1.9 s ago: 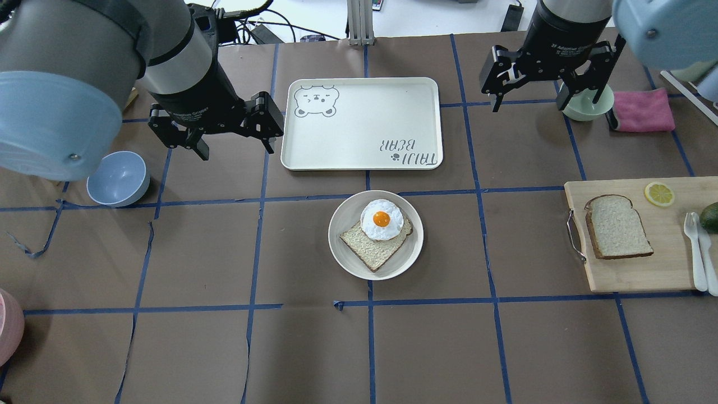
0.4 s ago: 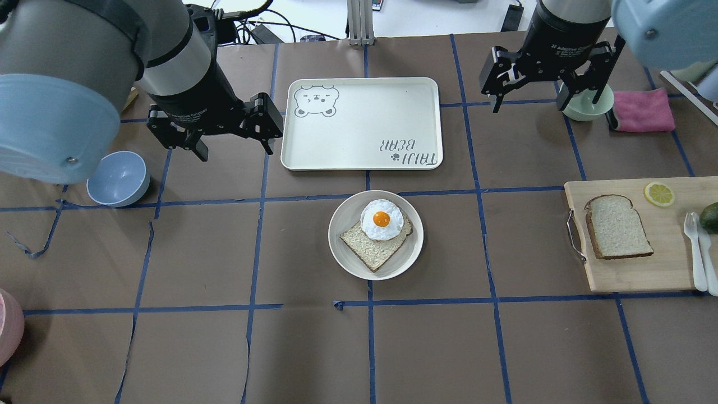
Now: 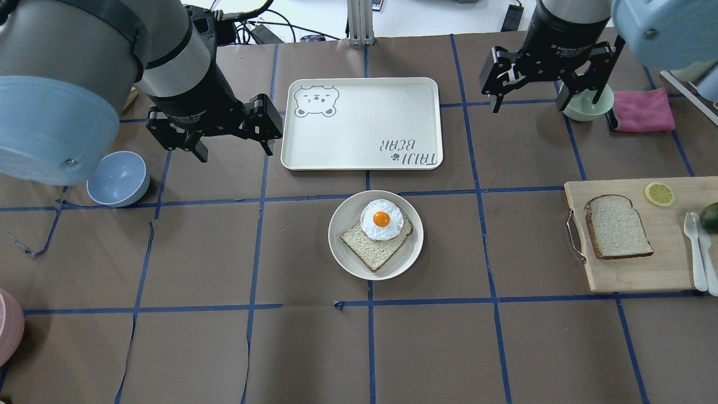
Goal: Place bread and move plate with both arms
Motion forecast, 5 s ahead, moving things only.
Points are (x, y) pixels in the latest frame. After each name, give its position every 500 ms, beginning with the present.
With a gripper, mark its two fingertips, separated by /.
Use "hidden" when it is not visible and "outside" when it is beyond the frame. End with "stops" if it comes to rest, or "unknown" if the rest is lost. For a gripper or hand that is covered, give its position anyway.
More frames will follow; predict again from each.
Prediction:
robot's right gripper: (497, 108)/(557, 107) (497, 108)/(556, 107) (497, 109)/(557, 108) (498, 111)/(558, 109) (503, 118)/(561, 118) (547, 142)/(600, 144) (558, 177)/(602, 181) (577, 199)/(609, 202) (582, 203)/(613, 205) (584, 206)/(611, 208) (590, 207)/(604, 209)

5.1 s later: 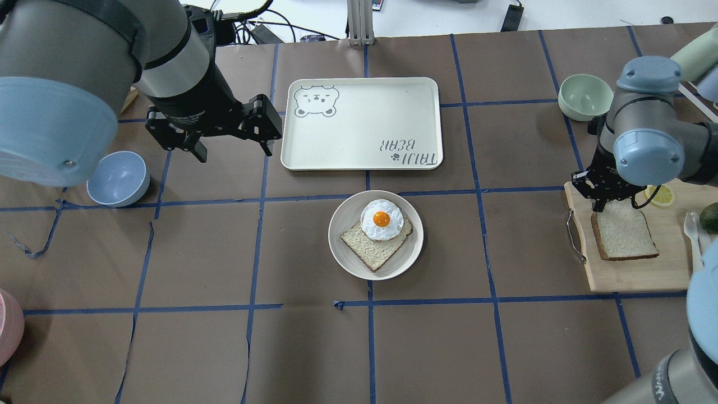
bread slice with dark crust: (624, 229) (624, 226) (622, 213) (584, 201) (536, 201) (484, 208) (432, 216) (386, 222) (376, 221) (369, 220) (369, 220)
robot's right gripper: (592, 208)/(602, 209) (598, 203)/(600, 203) (604, 189)/(605, 189) (579, 173)/(581, 173) (524, 171)/(525, 171) (446, 181)/(447, 182) (400, 189)/(401, 190) (388, 190)/(389, 191) (380, 187)/(382, 189) (384, 169)/(402, 185) (408, 157)/(440, 172)

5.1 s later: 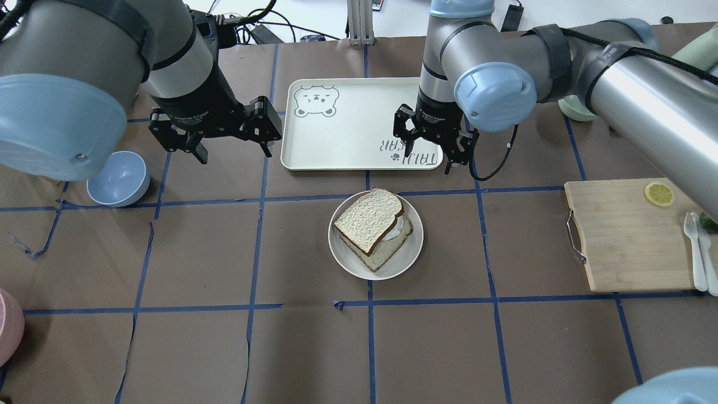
bread slice with dark crust: (369, 220) (369, 220) (369, 220) (369, 220) (369, 220) (369, 219) (365, 209) (362, 195) (358, 159) (355, 123) (358, 116)
round white plate: (376, 235) (376, 235) (376, 235) (376, 235) (376, 235) (376, 234) (372, 224) (368, 211) (364, 175) (359, 140) (363, 131)
pale bread slice: (376, 239) (376, 239) (376, 239) (376, 239) (376, 239) (376, 239) (372, 229) (369, 216) (364, 180) (360, 145) (363, 136)
fried egg: (381, 220) (381, 220) (381, 220) (381, 220) (381, 220) (381, 219) (378, 211) (374, 198) (371, 164) (367, 130) (369, 122)
robot's left gripper: (208, 159)/(267, 152) (225, 190)/(278, 174) (267, 230)/(307, 208) (298, 258)/(329, 235) (313, 262)/(342, 241) (323, 261)/(337, 250) (330, 253)/(333, 251) (328, 230)/(330, 229) (317, 198)/(319, 197) (315, 156)/(317, 155) (325, 133)/(327, 133)
robot's right gripper: (411, 154)/(447, 170) (452, 140)/(502, 148) (481, 140)/(536, 140) (483, 134)/(539, 132) (489, 125)/(545, 123) (504, 126)/(561, 124) (505, 126)/(563, 123) (506, 124)/(563, 121) (502, 124)/(560, 123) (505, 135)/(563, 134) (508, 140)/(566, 137)

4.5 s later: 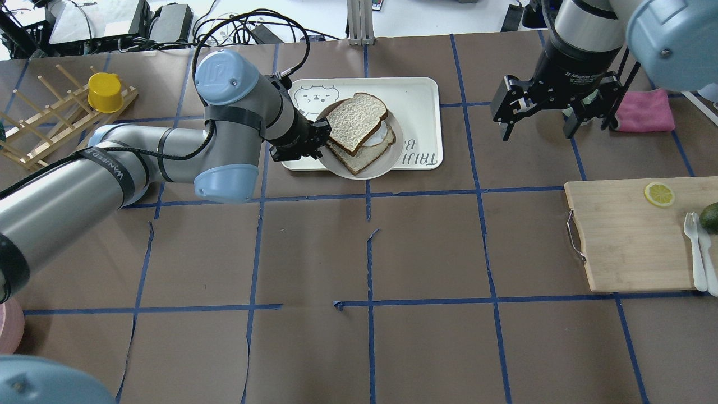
round white plate: (359, 138) (363, 131) (367, 125) stops
pale bread slice: (360, 143) (363, 136) (366, 129) stops
robot's left gripper: (316, 154)/(318, 153) (325, 133)/(327, 133) (326, 140)/(329, 139) (312, 139)/(326, 132) (285, 128)/(320, 109) (267, 128)/(309, 108) (235, 143)/(288, 131) (201, 158)/(260, 155) (193, 152)/(252, 150) stops
robot's right gripper: (506, 136)/(563, 135) (508, 139)/(566, 137) (510, 134)/(569, 132) (511, 130)/(572, 127) (507, 126)/(568, 125) (509, 125)/(570, 124) (512, 125)/(574, 123) (517, 124)/(580, 120) stops

